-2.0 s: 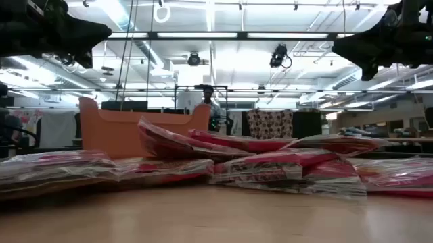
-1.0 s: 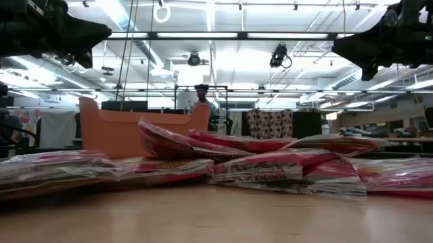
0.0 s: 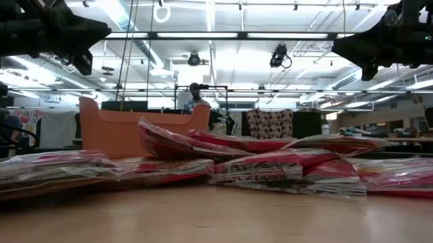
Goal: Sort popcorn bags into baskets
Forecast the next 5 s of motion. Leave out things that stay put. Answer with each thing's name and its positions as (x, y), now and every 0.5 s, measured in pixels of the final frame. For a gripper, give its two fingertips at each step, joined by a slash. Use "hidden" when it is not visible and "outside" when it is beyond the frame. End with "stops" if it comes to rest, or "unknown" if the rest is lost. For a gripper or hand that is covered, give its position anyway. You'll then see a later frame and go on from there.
red popcorn bag: (192, 143) (192, 143) (192, 143) (192, 143) (192, 143) (192, 143) (191, 143) (183, 131) (163, 79) (142, 90) (136, 117)
red popcorn bag: (242, 142) (242, 142) (242, 142) (242, 142) (242, 142) (242, 142) (242, 143) (241, 147) (239, 151) stops
red popcorn bag: (49, 173) (49, 173) (49, 173) (49, 173) (49, 173) (49, 173) (47, 173) (38, 173) (33, 175) stops
robot's left gripper: (111, 31)/(109, 28) (122, 58)/(121, 54) (130, 61)/(128, 57) (154, 77)/(152, 75) (165, 102)/(156, 105) (167, 119)/(143, 137) (170, 141)/(149, 160) (141, 139)/(138, 141) (132, 63)/(130, 63) (130, 86)/(131, 86) (129, 118)/(129, 119)

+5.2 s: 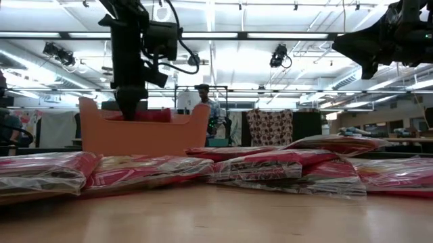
red popcorn bag: (237, 153) (237, 153) (237, 153) (237, 153) (237, 151) (225, 117) (181, 74) (143, 93) (139, 112) hidden hidden
robot's left gripper: (131, 122)/(132, 123) (172, 105)/(169, 107) (199, 107)/(190, 113) (206, 142)/(185, 157) (208, 156)/(195, 167) (197, 130)/(196, 131) (165, 53)/(165, 53) (126, 90)/(127, 90) (135, 114)/(136, 116) (202, 80)/(201, 82) (247, 111)/(246, 115)

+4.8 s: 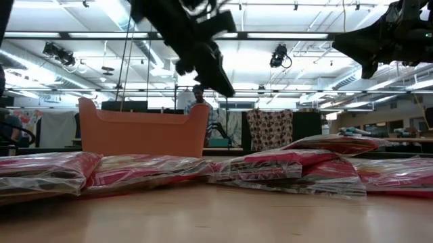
red popcorn bag: (31, 176) (31, 176) (31, 176) (31, 176) (31, 176) (29, 178) (25, 179) (59, 161) (146, 122) (178, 138) (176, 159)
red popcorn bag: (144, 173) (144, 173) (144, 173) (144, 173) (144, 173) (144, 173) (141, 172) (138, 172) (135, 174) stops
robot's left gripper: (235, 94)/(235, 97) (254, 116)/(250, 121) (164, 136)/(151, 138) (112, 132)/(84, 134) (124, 139)/(93, 134) (113, 159)/(76, 157) (95, 178)/(59, 179) (87, 162)/(86, 162) (165, 75)/(165, 75) (149, 107)/(148, 107) (188, 99)/(183, 103)

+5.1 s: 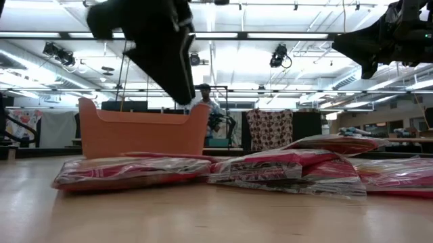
red popcorn bag: (176, 161) (176, 162) (179, 163) (181, 164) (181, 164) (182, 164) (195, 161) (201, 123) (210, 53) (189, 73) (137, 111)
red popcorn bag: (132, 173) (135, 168) (128, 168) (120, 167) (120, 167) (128, 167) stops
robot's left gripper: (193, 99)/(190, 107) (183, 143)/(170, 162) (177, 148)/(165, 165) (182, 130)/(169, 145) (191, 141)/(176, 156) (183, 154)/(170, 164) (180, 160)/(174, 166) (185, 119)/(184, 120) (199, 41)/(199, 41) (190, 60)/(190, 60) (138, 100)/(138, 101)

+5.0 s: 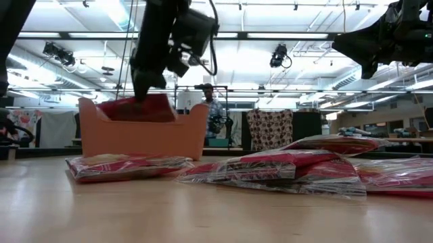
red popcorn bag: (129, 168) (129, 168) (129, 168) (129, 168) (129, 168) (132, 163) (145, 138) (158, 63) (156, 89) (139, 117) (137, 123)
robot's left gripper: (138, 100)/(138, 101) (163, 93)/(163, 97) (150, 112)/(137, 118) (120, 130)/(95, 141) (94, 158)/(62, 173) (85, 171)/(75, 176) (107, 122)/(107, 123) (134, 53)/(134, 53) (137, 75)/(137, 75) (129, 107)/(128, 107) (127, 107)/(125, 112)

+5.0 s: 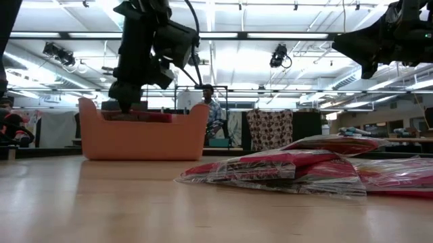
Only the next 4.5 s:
red popcorn bag: hidden hidden hidden hidden hidden hidden hidden (262, 132) (240, 95) (212, 67)
red popcorn bag: (334, 145) (334, 145) (334, 145) (331, 146) (326, 147) (321, 149) (313, 151) (309, 152) stops
red popcorn bag: (260, 166) (260, 166) (260, 166) (259, 165) (255, 165) (252, 164) stops
robot's left gripper: (127, 107)/(125, 112) (160, 92)/(159, 94) (236, 90)/(237, 93) (273, 124)/(277, 134) (281, 132)/(290, 139) (282, 147)/(289, 158) (276, 158)/(277, 159) (278, 99)/(278, 99) (244, 48)/(244, 48) (207, 31)/(207, 31)

